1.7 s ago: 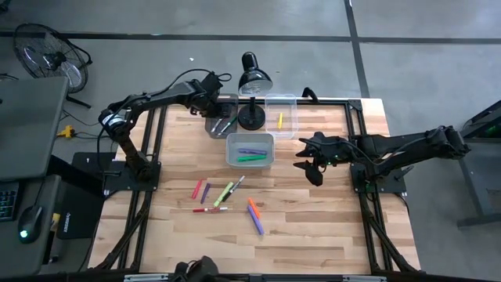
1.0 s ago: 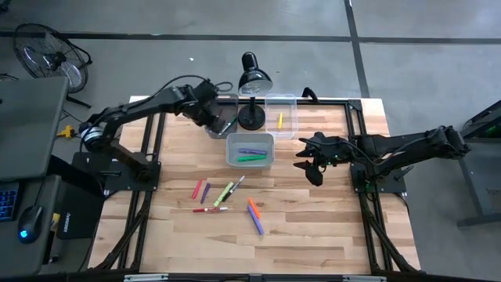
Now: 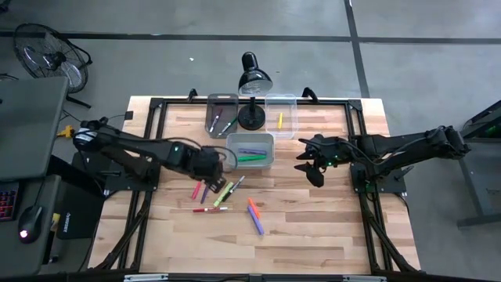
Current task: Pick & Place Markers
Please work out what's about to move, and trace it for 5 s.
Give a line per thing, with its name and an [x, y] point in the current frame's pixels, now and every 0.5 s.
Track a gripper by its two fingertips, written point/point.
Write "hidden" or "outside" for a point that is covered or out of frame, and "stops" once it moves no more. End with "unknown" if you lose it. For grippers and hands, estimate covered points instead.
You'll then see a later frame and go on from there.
pink highlighter: [196, 189] [196, 189] [196, 189] [196, 189] hidden hidden hidden hidden hidden hidden [251, 154]
robot's left gripper: [210, 172]/[216, 177] [198, 182]/[204, 185] [187, 185]/[194, 187] [190, 190]/[197, 193] [194, 192]/[200, 195] [197, 193]/[200, 194] [198, 191]/[200, 192] [200, 186]/[202, 187] [222, 173]/[224, 174] [246, 163]/[247, 165] [251, 159]/[252, 161]
robot's right gripper: [294, 167]/[296, 159] [298, 173]/[299, 165] [298, 183]/[300, 176] [297, 187]/[298, 180] [296, 187]/[297, 180] [296, 187]/[297, 180] [296, 188]/[297, 181] [296, 187]/[297, 180] [288, 181]/[289, 174] [284, 169]/[283, 161] [274, 164]/[274, 155]

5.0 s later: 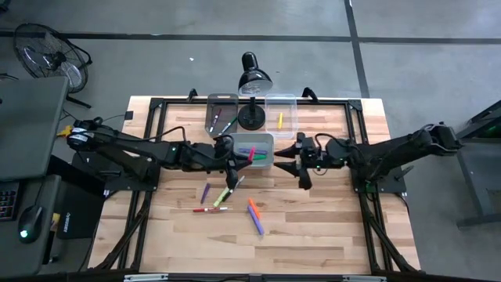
pink highlighter: [251, 154] [251, 155] [252, 155] [252, 156] [252, 156] [252, 156] [252, 156] [252, 157] [253, 158] [253, 161] [264, 156]
robot's left gripper: [251, 159]/[252, 161] [251, 160]/[252, 162] [251, 161]/[252, 163] [251, 162]/[252, 165] [251, 162]/[252, 165] [251, 162]/[252, 164] [251, 162]/[252, 165] [251, 162]/[252, 165] [251, 163]/[252, 166] [249, 159]/[252, 168] [223, 144]/[227, 153]
robot's right gripper: [274, 164]/[274, 155] [258, 167]/[257, 158] [252, 161]/[252, 153] [252, 158]/[252, 153] [252, 157]/[252, 153] [252, 155]/[252, 154] [251, 155]/[251, 152] [248, 158]/[247, 154] [249, 158]/[248, 157] [249, 160]/[249, 159] [256, 158]/[256, 156]

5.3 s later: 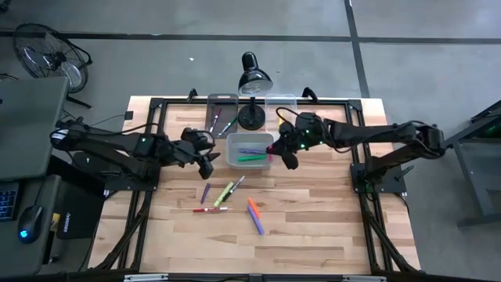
pink highlighter: [270, 154] [275, 138] [279, 123] [277, 123] [270, 125] stops
robot's left gripper: [216, 145]/[220, 153] [210, 146]/[214, 152] [210, 135]/[213, 141] [209, 131]/[211, 138] [210, 134]/[211, 140] [210, 137]/[211, 144] [210, 140]/[211, 146] [213, 153]/[213, 158] [212, 170]/[213, 176] [207, 187]/[206, 195] [202, 195]/[199, 204]
robot's right gripper: [265, 151]/[266, 150] [276, 126]/[277, 125] [281, 115]/[283, 114] [281, 115]/[283, 114] [281, 115]/[283, 115] [281, 114]/[283, 113] [272, 141]/[274, 139] [275, 178]/[276, 175] [277, 204]/[277, 198] [259, 225]/[261, 219] [249, 228]/[255, 223]

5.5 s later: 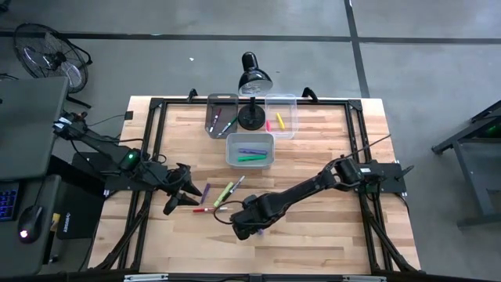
thick purple marker: [255, 220] hidden hidden hidden [258, 197] [255, 179] [254, 168] [254, 157] [253, 148] stops
robot's left gripper: [201, 196]/[199, 204] [200, 196]/[198, 204] [200, 196]/[198, 204] [201, 195]/[199, 204] [204, 193]/[202, 202] [207, 186]/[206, 194] [213, 171]/[214, 179] [216, 172]/[218, 179] stops
robot's right gripper: [255, 228]/[261, 224] [261, 231]/[267, 228] [264, 233]/[266, 231] [263, 228]/[265, 227] [264, 208]/[267, 206] [265, 187]/[267, 184] [277, 165]/[277, 161] [274, 159]/[274, 155] [258, 153]/[258, 150] stops

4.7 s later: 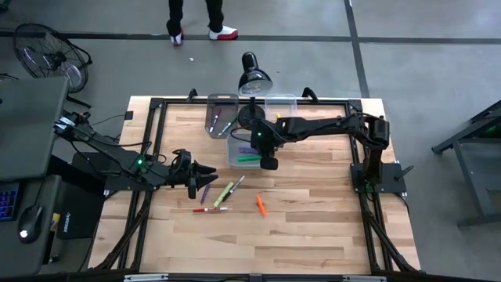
robot's left gripper: [216, 170]/[218, 176] [216, 171]/[218, 177] [216, 171]/[218, 177] [216, 171]/[218, 177] [215, 175]/[217, 181] [218, 183]/[221, 189] [219, 186]/[222, 192] [217, 179]/[222, 185] [218, 182]/[224, 188] [220, 188]/[226, 194] [220, 189]/[226, 195]
robot's right gripper: [259, 154]/[259, 151] [260, 155]/[260, 152] [259, 157]/[259, 152] [259, 154]/[259, 148] [265, 163]/[266, 156] [275, 176]/[275, 169] [286, 186]/[286, 180] [295, 185]/[296, 178] stops

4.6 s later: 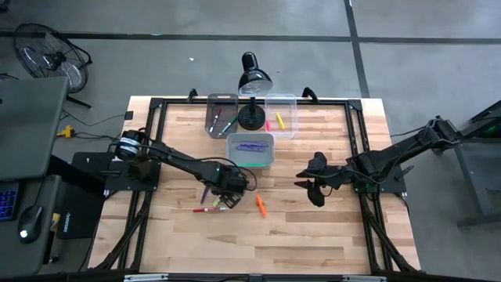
light green marker: [223, 194] [218, 194] [219, 197] [218, 195] [218, 195] [218, 195] [214, 193] [215, 194] [221, 191] [233, 176] [243, 159]
robot's left gripper: [220, 188]/[226, 194] [220, 190]/[226, 196] [220, 189]/[226, 195] [221, 186]/[227, 193] [222, 181]/[228, 188] [224, 184]/[228, 191] [218, 188]/[223, 195] [219, 191]/[221, 196] [227, 190]/[229, 193] [241, 171]/[242, 174] [252, 154]/[253, 157]

